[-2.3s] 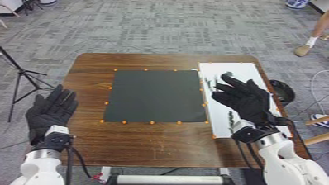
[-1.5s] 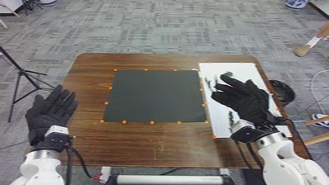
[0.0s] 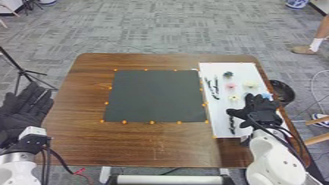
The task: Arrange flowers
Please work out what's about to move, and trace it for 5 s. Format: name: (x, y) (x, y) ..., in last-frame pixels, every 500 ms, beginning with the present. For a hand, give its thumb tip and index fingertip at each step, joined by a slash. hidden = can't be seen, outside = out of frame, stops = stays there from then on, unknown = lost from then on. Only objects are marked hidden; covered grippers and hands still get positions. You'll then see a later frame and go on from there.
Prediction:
small green sprig: (231, 122) (231, 122) (231, 122) (231, 122) (228, 114) (210, 103) (170, 90) (136, 80) (131, 93) (132, 94) (133, 95)
left black-gloved robot hand: (10, 94)/(34, 83) (8, 94)/(32, 83) (7, 95)/(31, 84) (6, 96)/(31, 85) (3, 100)/(28, 89) (5, 102)/(29, 91) (14, 101)/(36, 91) (23, 100)/(44, 90) (24, 98)/(46, 89) stops
right black-gloved robot hand: (227, 112)/(248, 95) (225, 121)/(240, 104) (224, 124)/(236, 107) (225, 122)/(232, 110) (221, 119)/(228, 107) (202, 112)/(209, 99) (163, 99)/(169, 87) (131, 89)/(137, 79) (125, 101)/(131, 92) (126, 101)/(132, 92) (126, 103)/(133, 94)

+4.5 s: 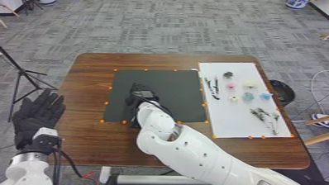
small green sprig: (132, 94) (133, 95) (131, 97) (130, 104) (128, 110) stops
left black-gloved robot hand: (26, 98)/(48, 89) (25, 97)/(47, 88) (24, 97)/(46, 87) (19, 98)/(41, 87) (18, 98)/(40, 87) (18, 98)/(40, 87) (18, 98)/(40, 88) (16, 100)/(38, 90) (12, 104)/(35, 92) (10, 106)/(33, 94) (10, 106)/(33, 95)
right black-gloved robot hand: (126, 101)/(132, 92) (126, 103)/(133, 94) (123, 105)/(132, 95) (126, 110)/(132, 100) (126, 112)/(131, 101) (122, 111)/(128, 99) (126, 107)/(133, 94) (159, 92)/(169, 78) (209, 91)/(224, 76) (248, 105)/(264, 91) (259, 115)/(272, 103)

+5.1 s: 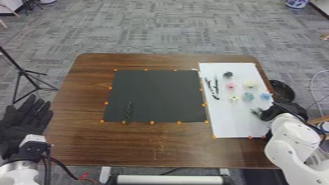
bushy branched green sprig: (266, 119) (266, 119) (262, 116) (235, 96) (185, 91) (172, 98) (160, 105) (158, 107) stops
left black-gloved robot hand: (10, 106)/(33, 95) (11, 106)/(34, 96) (12, 106)/(35, 96) (13, 106)/(36, 96) (17, 106)/(39, 95) (22, 104)/(43, 94) (26, 102)/(47, 93) (27, 103)/(48, 93) (28, 104)/(49, 95) stops
right black-gloved robot hand: (261, 117)/(273, 105) (265, 120)/(272, 110) (264, 118)/(271, 108) (238, 98)/(246, 90) (186, 90)/(193, 80) (172, 97)/(179, 87) (159, 104)/(165, 95) (156, 108)/(162, 97) (156, 110)/(162, 99) stops

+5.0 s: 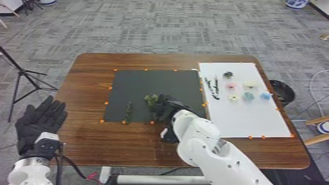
right black-gloved robot hand: (154, 111)/(160, 100) (153, 112)/(159, 100) (147, 103)/(159, 90) (141, 105)/(153, 92) (148, 104)/(159, 91) (174, 94)/(189, 83) (193, 93)/(207, 79) (200, 90)/(213, 74) (202, 89)/(213, 73) (205, 90)/(214, 76) (208, 91)/(215, 79)

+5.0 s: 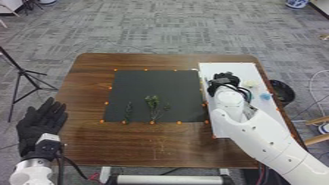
forked dark green sprig: (212, 88) (210, 88) (208, 88) (201, 91) (196, 92) (185, 102) (179, 108) stops
left black-gloved robot hand: (30, 107)/(51, 98) (31, 106)/(52, 97) (31, 106)/(52, 97) (27, 108)/(49, 99) (27, 107)/(48, 98) (27, 108)/(48, 99) (27, 109)/(48, 99) (26, 109)/(47, 99) (26, 109)/(47, 100) (25, 108)/(46, 97) (22, 106)/(44, 95)
right black-gloved robot hand: (208, 91)/(215, 79) (206, 91)/(210, 80) (203, 91)/(208, 80) (198, 94)/(204, 85) (190, 95)/(198, 83) (182, 107)/(188, 94) (176, 113)/(182, 99) (174, 110)/(183, 95) (172, 108)/(184, 90) (204, 105)/(211, 89) (224, 104)/(230, 89)

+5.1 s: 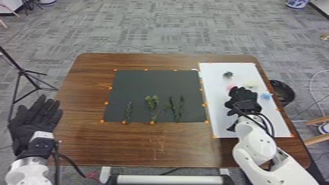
small cream flower: hidden hidden hidden hidden hidden hidden hidden hidden (151, 86) (127, 100) (118, 105)
left black-gloved robot hand: (22, 106)/(43, 95) (29, 97)/(49, 87) (36, 89)/(56, 79) (41, 82)/(60, 72) (42, 81)/(62, 72) (43, 80)/(64, 71) (43, 79)/(64, 70) (38, 87)/(58, 78) (32, 94)/(52, 85) (25, 98)/(46, 89) (26, 99)/(46, 89)
right black-gloved robot hand: (225, 105)/(232, 90) (225, 102)/(232, 88) (225, 98)/(232, 85) (226, 96)/(235, 83) (227, 103)/(234, 91) (231, 102)/(235, 92) (230, 101)/(234, 92) (189, 94)/(190, 83) (152, 90)/(149, 79) (129, 103)/(123, 93) (120, 108)/(113, 98)

